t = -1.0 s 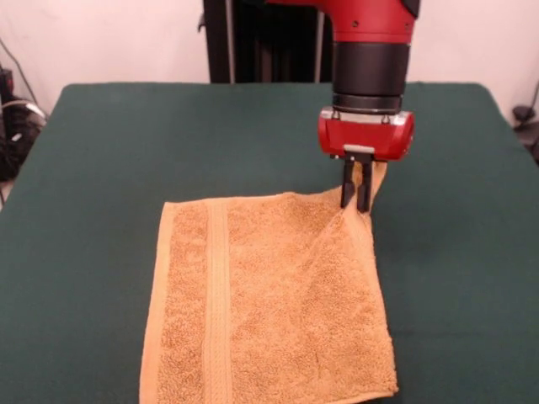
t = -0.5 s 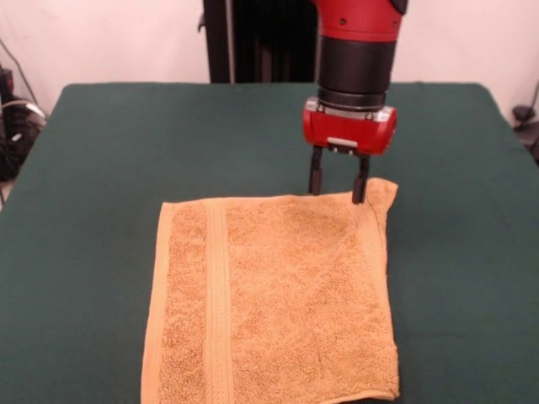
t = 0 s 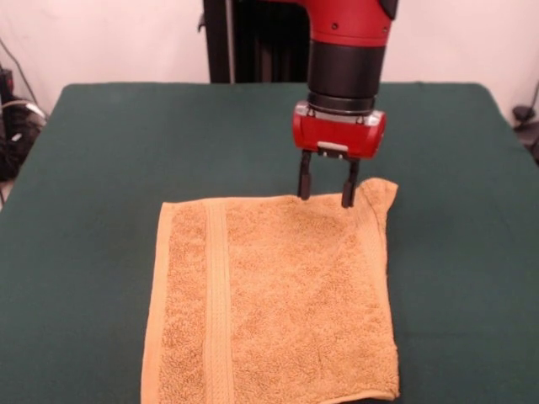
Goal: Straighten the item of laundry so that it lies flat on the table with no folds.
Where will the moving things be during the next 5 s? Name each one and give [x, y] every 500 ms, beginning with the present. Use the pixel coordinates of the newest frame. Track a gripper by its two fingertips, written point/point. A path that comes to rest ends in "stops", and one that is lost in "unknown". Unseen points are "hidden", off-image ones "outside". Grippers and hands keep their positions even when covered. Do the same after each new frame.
orange towel: [272, 300] [272, 300] [272, 300] [272, 300] [272, 300] [272, 300] [271, 302] [271, 306] [271, 310] [269, 312] [266, 306]
gripper: [343, 205]/[311, 198] [342, 207]/[311, 200] [349, 204]/[317, 197] [317, 213]/[285, 204] [245, 230]/[214, 219] [219, 257]/[190, 246] [219, 274]/[189, 263] [210, 293]/[182, 282] [190, 306]/[190, 306] [190, 305]/[190, 305] [194, 284]/[194, 284]

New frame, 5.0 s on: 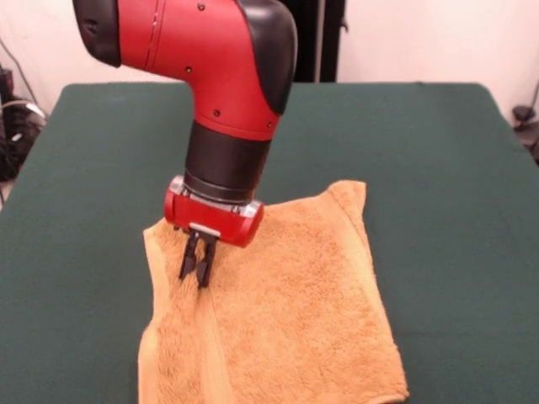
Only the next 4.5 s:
orange towel: [266, 306] [253, 295] [233, 273] [202, 254] [156, 226] [147, 223] stops
gripper: [194, 284]/[194, 284] [195, 248]/[195, 248] [187, 220]/[187, 220] [162, 187]/[162, 187] [99, 157]/[99, 157] [91, 156]/[68, 141] [98, 157]/[73, 142] [112, 160]/[87, 145] [139, 172]/[112, 158] [148, 181]/[121, 168]

